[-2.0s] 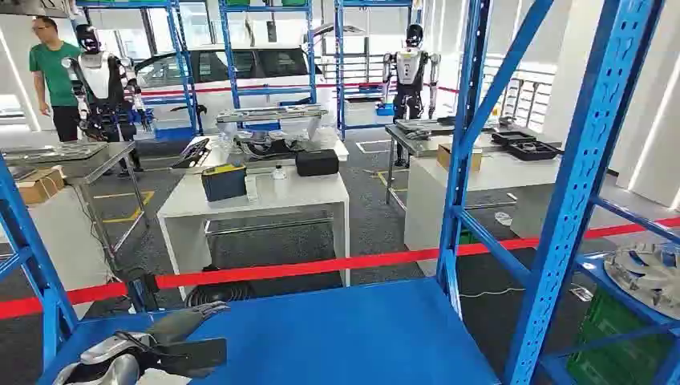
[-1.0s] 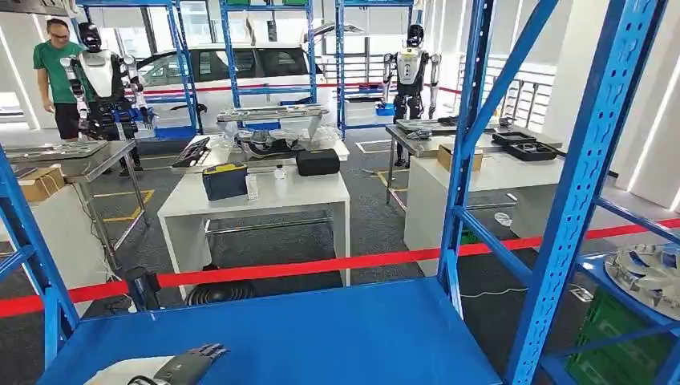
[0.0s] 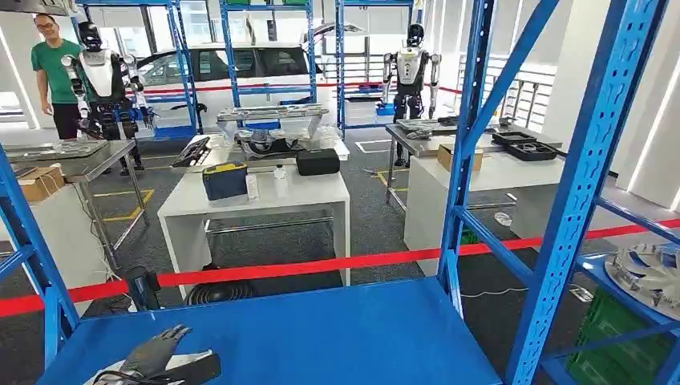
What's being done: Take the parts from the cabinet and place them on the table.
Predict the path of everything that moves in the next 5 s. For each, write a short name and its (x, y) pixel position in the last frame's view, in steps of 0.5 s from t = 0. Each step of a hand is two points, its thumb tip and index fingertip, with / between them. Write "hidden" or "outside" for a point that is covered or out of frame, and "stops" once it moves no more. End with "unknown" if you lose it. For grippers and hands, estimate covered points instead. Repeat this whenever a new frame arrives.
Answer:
curved white plastic part: (149, 380) (149, 380) (149, 380) (149, 380) (152, 379) (169, 361) (193, 309) (212, 268) (210, 270) stops
left robot hand: (174, 358)/(191, 330) (159, 376)/(170, 348) (157, 383)/(167, 359) (164, 383)/(176, 371) (165, 383)/(174, 380) (178, 365)/(187, 357) (207, 318)/(212, 303) (229, 281)/(233, 260) (229, 285)/(233, 265) (228, 288)/(233, 269) (227, 291)/(232, 273)

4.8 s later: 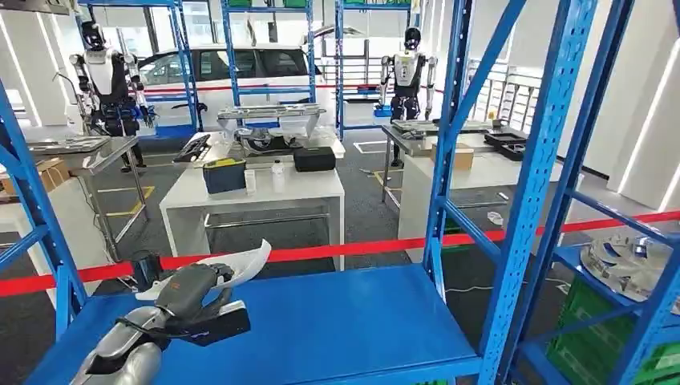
curved white plastic part: (207, 272) (207, 275) (205, 276) (203, 272) (204, 270) (211, 270) (211, 275) (216, 279) (218, 276) (221, 273) (224, 271)
left robot hand: (227, 290)/(233, 271) (227, 293)/(232, 275) (226, 295)/(231, 276) (225, 292)/(229, 272) (226, 289)/(230, 270) (232, 288)/(237, 269) (232, 292)/(236, 274) (236, 296)/(240, 278) (239, 293)/(243, 274) (241, 290)/(245, 271) (244, 289)/(248, 269)

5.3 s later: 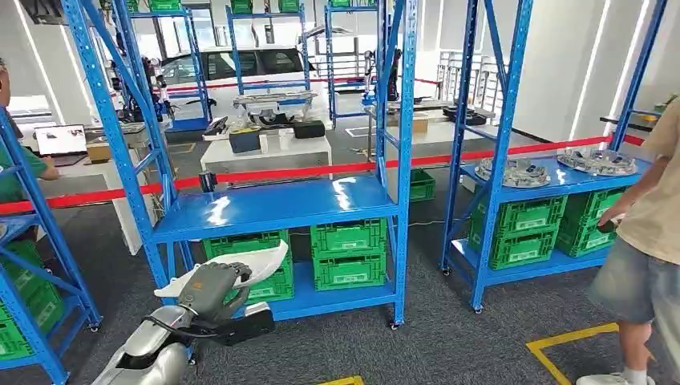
curved white plastic part: (225, 272) (218, 272) (212, 272) (206, 274) (201, 279) (156, 280) (90, 284) (58, 285) (41, 284) (15, 289) (2, 287)
left robot hand: (245, 289)/(250, 270) (239, 289)/(244, 269) (233, 289)/(238, 270) (228, 290)/(232, 272) (226, 295)/(230, 277) (182, 289)/(187, 270) (117, 292)/(120, 272) (81, 296)/(84, 276) (59, 296)/(64, 276) (38, 300)/(42, 281) outside

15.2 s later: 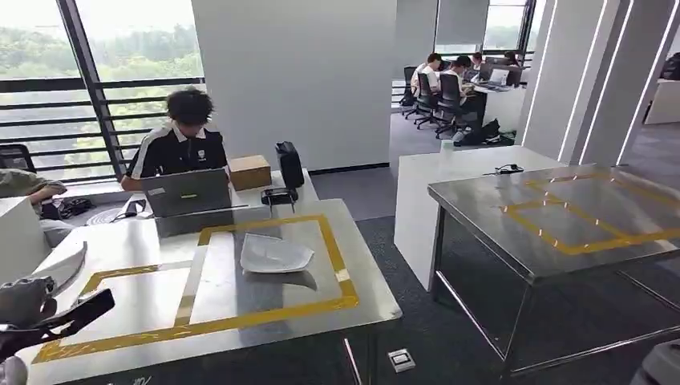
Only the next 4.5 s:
curved white plastic part: (29, 287) (62, 266) (42, 277) (29, 294) (31, 308) (57, 313) (82, 319) (115, 338) (146, 357) (157, 359)
left robot hand: (51, 303)/(53, 282) (86, 281)/(89, 262) (67, 294)/(70, 273) (48, 311)/(52, 292) (49, 323)/(52, 304) (79, 323)/(83, 305) (109, 324)/(113, 306) (120, 329)/(132, 303) (123, 335)/(141, 297) (120, 338)/(127, 286)

